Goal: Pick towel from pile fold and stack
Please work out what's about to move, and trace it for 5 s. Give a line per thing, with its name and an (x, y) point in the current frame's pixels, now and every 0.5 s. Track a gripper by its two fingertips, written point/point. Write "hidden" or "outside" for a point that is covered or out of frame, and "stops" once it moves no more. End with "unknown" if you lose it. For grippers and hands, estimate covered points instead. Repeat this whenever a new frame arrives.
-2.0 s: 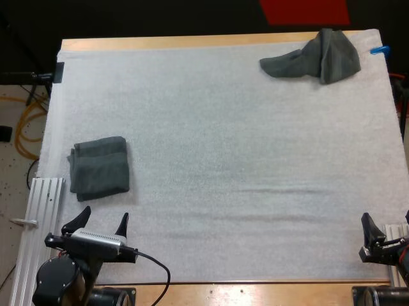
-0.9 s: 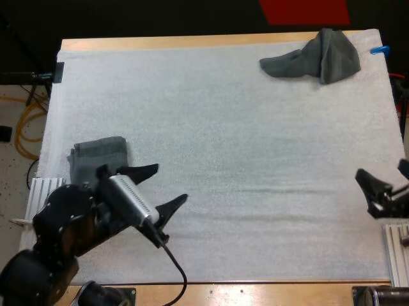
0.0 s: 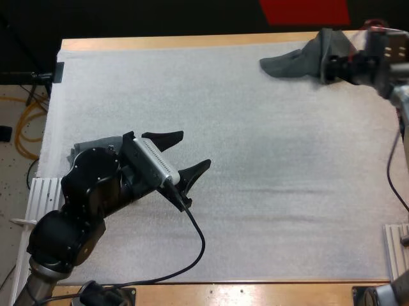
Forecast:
dark grey towel: (318, 59) (316, 56) (315, 54) (314, 38) (314, 45) (292, 135) (258, 151) (231, 163) stops
robot's left gripper: (185, 139)/(209, 162) (188, 144)/(211, 164) (188, 144)/(211, 164) (188, 144)/(211, 164) (165, 135)/(191, 154) (145, 163)/(173, 179) (145, 168)/(172, 185) (146, 169)/(173, 186) (147, 170)/(174, 187) (153, 176)/(178, 193) (154, 185)/(178, 201)
robot's right gripper: (329, 67)/(363, 58) (310, 68)/(339, 59) (319, 71)/(324, 70) (328, 20)/(329, 19) (326, 32)/(328, 31) (309, 128)/(310, 128) (286, 165)/(287, 165) (231, 143)/(261, 124) (274, 178)/(303, 156) (281, 209)/(308, 190) (263, 206)/(288, 192)

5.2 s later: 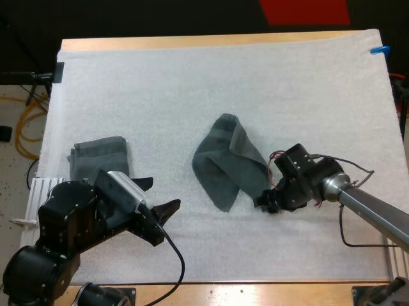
dark grey towel: (231, 163) (230, 164) (235, 158) (250, 148) (280, 150) (285, 156) (256, 163) (239, 165) (231, 166) stops
robot's right gripper: (266, 207)/(284, 198) (268, 204)/(272, 202) (231, 176)/(231, 176) (283, 93)/(283, 92) (322, 82)/(323, 81) (229, 164)/(230, 163) (189, 156)/(191, 155) (191, 158)/(213, 134) (275, 123)/(305, 109) (281, 142)/(308, 132) (287, 145)/(298, 141)

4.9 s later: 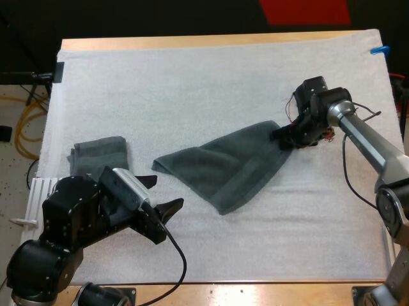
dark grey towel: (231, 166) (233, 168) (242, 178) (242, 178) (243, 178) (243, 178) (249, 165) (252, 199) (239, 222) (236, 192) (234, 183)
robot's left gripper: (158, 183)/(182, 200) (180, 191)/(199, 213) (218, 198)/(238, 220) (217, 210)/(236, 230) (226, 205)/(241, 220) (238, 204)/(238, 204) (220, 153)/(221, 154) (207, 193)/(208, 193) (198, 191)/(199, 192) (192, 141)/(193, 141) (192, 135)/(192, 135)
robot's right gripper: (285, 145)/(300, 140) (302, 145)/(304, 145) (318, 181)/(319, 180) (319, 180)/(321, 180) (319, 180)/(321, 180) (320, 177)/(322, 176) (330, 156)/(332, 155) (317, 183)/(319, 182) (313, 199)/(315, 198) (298, 138)/(299, 138) (286, 136)/(287, 136)

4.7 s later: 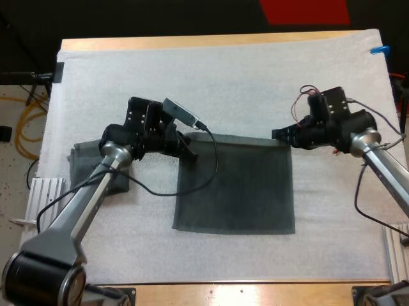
robot's left gripper: (191, 135)/(192, 135) (191, 130)/(195, 131) (185, 88)/(198, 93) (153, 101)/(176, 113) (133, 166)/(162, 177) (144, 209)/(169, 214) (152, 210)/(176, 214) (153, 208)/(176, 213) (158, 216)/(181, 215) (173, 224)/(194, 219) (181, 222)/(196, 218)
robot's right gripper: (292, 135)/(293, 135) (282, 136)/(287, 135) (280, 90)/(307, 82) (316, 105)/(350, 91) (332, 177)/(365, 167) (306, 224)/(332, 223) (283, 218)/(302, 222) (288, 219)/(289, 219) (292, 222)/(292, 222) stops

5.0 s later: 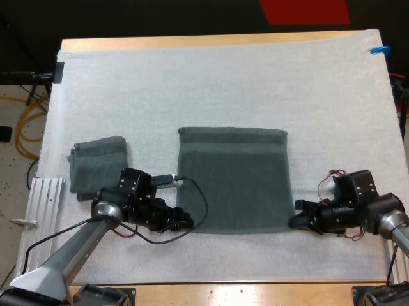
dark grey towel: (234, 180) (234, 187) (235, 193) (235, 195) (235, 184) (234, 173) stops
robot's left gripper: (181, 222)/(196, 218) (193, 223)/(205, 221) (190, 234)/(191, 234) (191, 220)/(191, 220) (200, 179)/(201, 178) (190, 163)/(190, 163) (185, 164)/(197, 160) (171, 130)/(187, 134) (150, 172)/(173, 179) (153, 189)/(175, 196) (156, 190)/(176, 196)
robot's right gripper: (294, 222)/(294, 222) (294, 222)/(294, 222) (292, 230)/(292, 230) (286, 222)/(286, 222) (285, 180)/(285, 181) (287, 167)/(287, 167) (278, 155)/(290, 161) (270, 141)/(290, 140) (303, 166)/(334, 159) (302, 162)/(331, 159) (284, 157)/(305, 158)

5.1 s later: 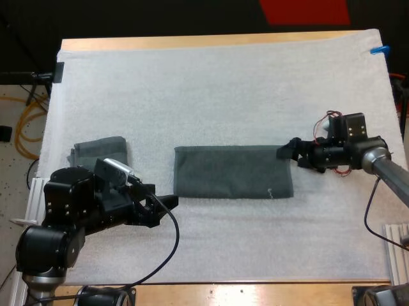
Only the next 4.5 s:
dark grey towel: (233, 172) (244, 173) (255, 173) (263, 173) (267, 171) (258, 171) stops
robot's left gripper: (157, 191)/(176, 196) (158, 191)/(177, 197) (159, 192)/(178, 198) (161, 193)/(179, 199) (161, 193)/(179, 199) (162, 194)/(180, 200) (162, 194)/(180, 200) (162, 194)/(180, 200) (163, 185)/(181, 192) (196, 162)/(219, 164)
robot's right gripper: (282, 155)/(303, 156) (262, 163)/(281, 163) (277, 169)/(278, 169) (331, 153)/(332, 153) (284, 160)/(285, 160) (254, 160)/(255, 160) (229, 160)/(253, 157) (212, 183)/(235, 177) (238, 170)/(263, 154) (297, 179)/(331, 158)

